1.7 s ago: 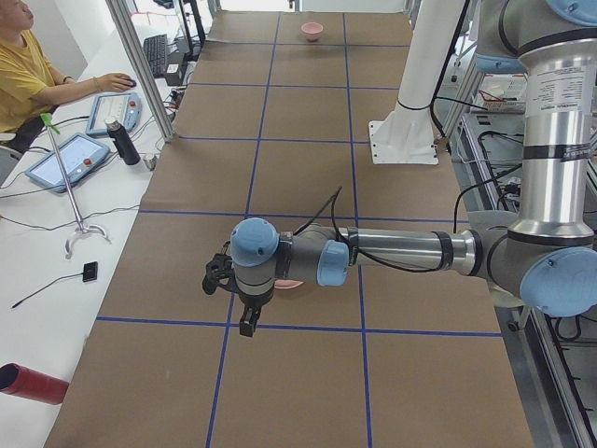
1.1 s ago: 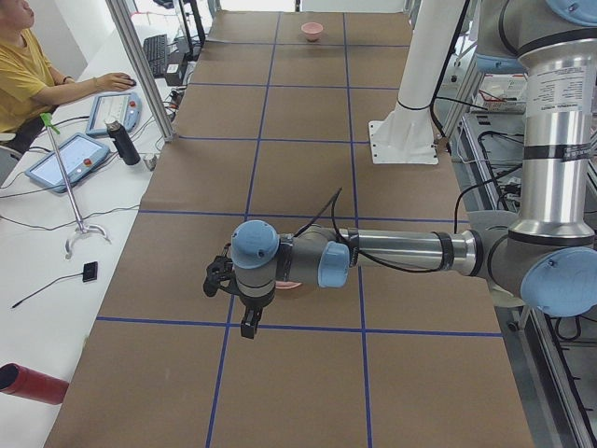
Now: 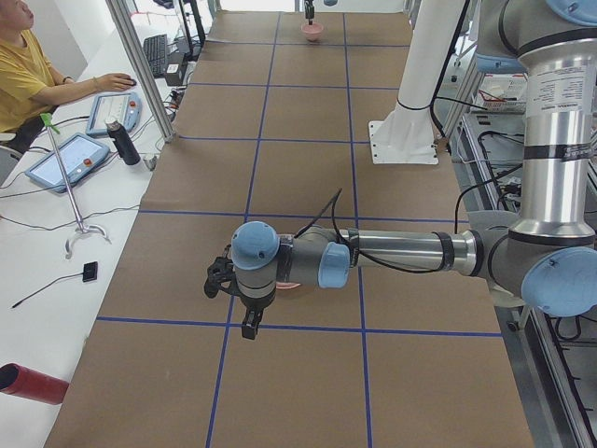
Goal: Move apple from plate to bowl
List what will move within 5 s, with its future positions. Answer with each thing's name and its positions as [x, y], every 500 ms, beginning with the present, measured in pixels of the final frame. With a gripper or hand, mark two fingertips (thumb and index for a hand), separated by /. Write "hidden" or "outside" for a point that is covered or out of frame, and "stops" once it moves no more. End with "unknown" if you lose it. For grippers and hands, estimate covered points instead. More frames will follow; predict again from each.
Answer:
small pink bowl: [312, 31] [310, 31] [309, 31] [307, 32] [295, 53] [283, 74] [275, 96] [285, 118] [292, 133] stops
robot's right gripper: [311, 27]/[308, 21] [313, 29]/[311, 25] [311, 28]/[311, 27] [299, 26]/[298, 25] [279, 27]/[279, 27] [271, 57]/[271, 57] [284, 99]/[284, 99] [295, 124]/[295, 124] [298, 127]/[298, 126] [295, 126]/[298, 123] [279, 108]/[286, 100]

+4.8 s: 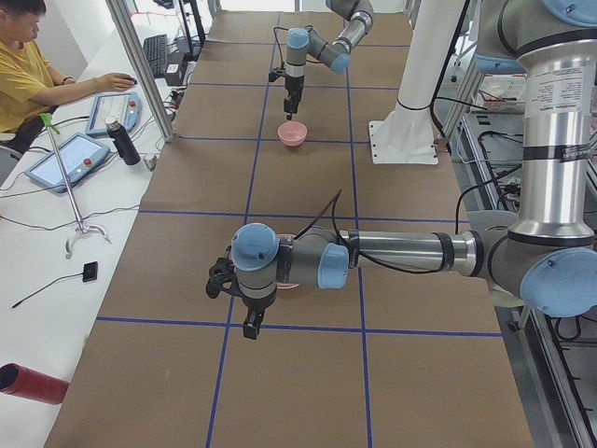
red-yellow apple: hidden hidden hidden [271, 268] [271, 268] [271, 268] [271, 268] [271, 268] [266, 229] [264, 182] [279, 141]
human hand on the left: [70, 80]/[76, 83] [69, 79]/[75, 82] [67, 78]/[74, 80] [66, 77]/[73, 78] [66, 71]/[70, 75] [67, 72]/[71, 77] [67, 75]/[73, 79] [68, 78]/[74, 81] [115, 49]/[123, 52] [153, 24]/[162, 26] [105, 44]/[114, 46]
robot's left gripper: [254, 330]/[265, 297] [238, 313]/[253, 281] [237, 286]/[252, 257] [248, 270]/[260, 245] [258, 273]/[270, 250] [263, 281]/[275, 259] [266, 282]/[278, 261] [267, 278]/[278, 260] [263, 241]/[272, 223] [265, 184]/[269, 168] [285, 140]/[286, 127]
robot's right gripper: [285, 117]/[292, 110] [265, 86]/[272, 78] [259, 51]/[261, 43] [276, 22]/[274, 14] [289, 16]/[287, 8] stops

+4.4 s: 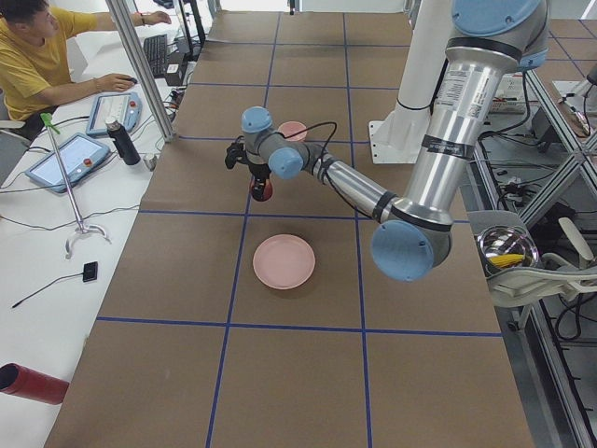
red-yellow apple: [261, 189] [276, 148] [287, 122] [290, 127] stops
human hand on the right: [125, 77]/[136, 81] [125, 77]/[136, 81] [125, 77]/[136, 81] [125, 77]/[136, 81] [124, 77]/[135, 80] [120, 75]/[128, 76] [101, 77]/[108, 78] [82, 79]/[89, 81] [68, 81]/[74, 84] [67, 86]/[72, 89] [67, 90]/[70, 92]
human hand on the left: [161, 21]/[171, 22] [113, 40]/[122, 43] [80, 57]/[88, 60] [75, 70]/[82, 72] [70, 80]/[76, 82] stops
robot's left gripper: [262, 194]/[267, 177] [283, 146]/[285, 132] [291, 128]/[290, 116] [295, 135]/[294, 124] [294, 138]/[294, 126] [294, 136]/[293, 122] [294, 143]/[298, 127] [269, 177]/[278, 159] [238, 246]/[255, 224] [250, 329]/[265, 296] [260, 350]/[270, 314]

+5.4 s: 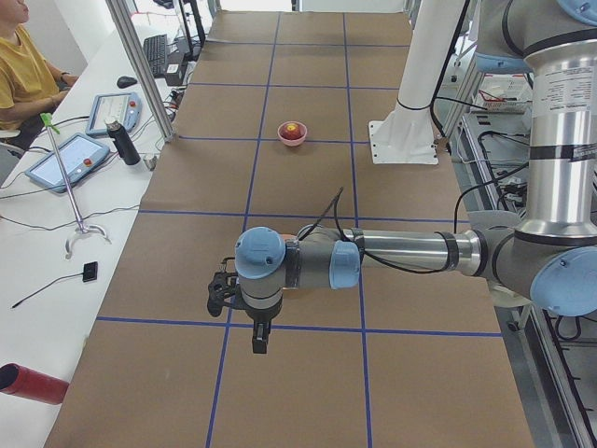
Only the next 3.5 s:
robot's left gripper: [262, 345]/[267, 308] [253, 337]/[260, 301] stops

